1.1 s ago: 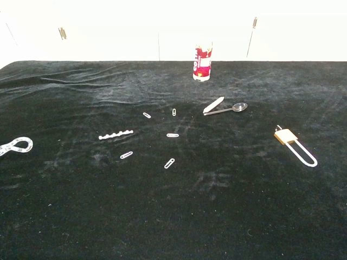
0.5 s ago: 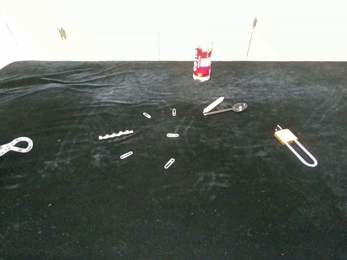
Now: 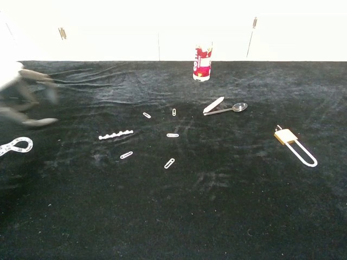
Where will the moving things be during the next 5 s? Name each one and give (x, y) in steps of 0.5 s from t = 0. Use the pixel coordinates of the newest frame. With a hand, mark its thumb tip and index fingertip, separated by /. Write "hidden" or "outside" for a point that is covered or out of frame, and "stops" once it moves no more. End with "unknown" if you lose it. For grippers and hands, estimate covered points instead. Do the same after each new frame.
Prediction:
silver beaded magnet stick: (116, 135) (116, 135) (116, 135) (116, 135) (113, 134) (114, 130) (130, 128) (143, 138) (144, 144) (129, 138) (106, 126)
silver paper clip: (126, 155) (126, 155) (126, 155) (126, 155) (126, 155) (126, 155) (126, 155) (126, 155) (126, 153) (112, 144) (89, 131)
robot hand: (56, 120)/(54, 103) (111, 130)/(110, 118) (128, 133)/(127, 125) (128, 133)/(128, 128) (123, 134)/(123, 130) (124, 129)/(124, 125) (140, 125)/(139, 121) (153, 134)/(152, 130) (154, 141)/(154, 137) (139, 135)/(139, 131) (116, 124)/(116, 119)

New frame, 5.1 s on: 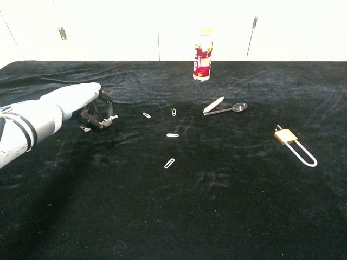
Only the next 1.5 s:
silver beaded magnet stick: (101, 123) (107, 141) stops
silver paper clip: (84, 128) (94, 151) stops
robot hand: (111, 121)/(111, 117) (106, 135)/(114, 83) (89, 128)/(102, 69) outside

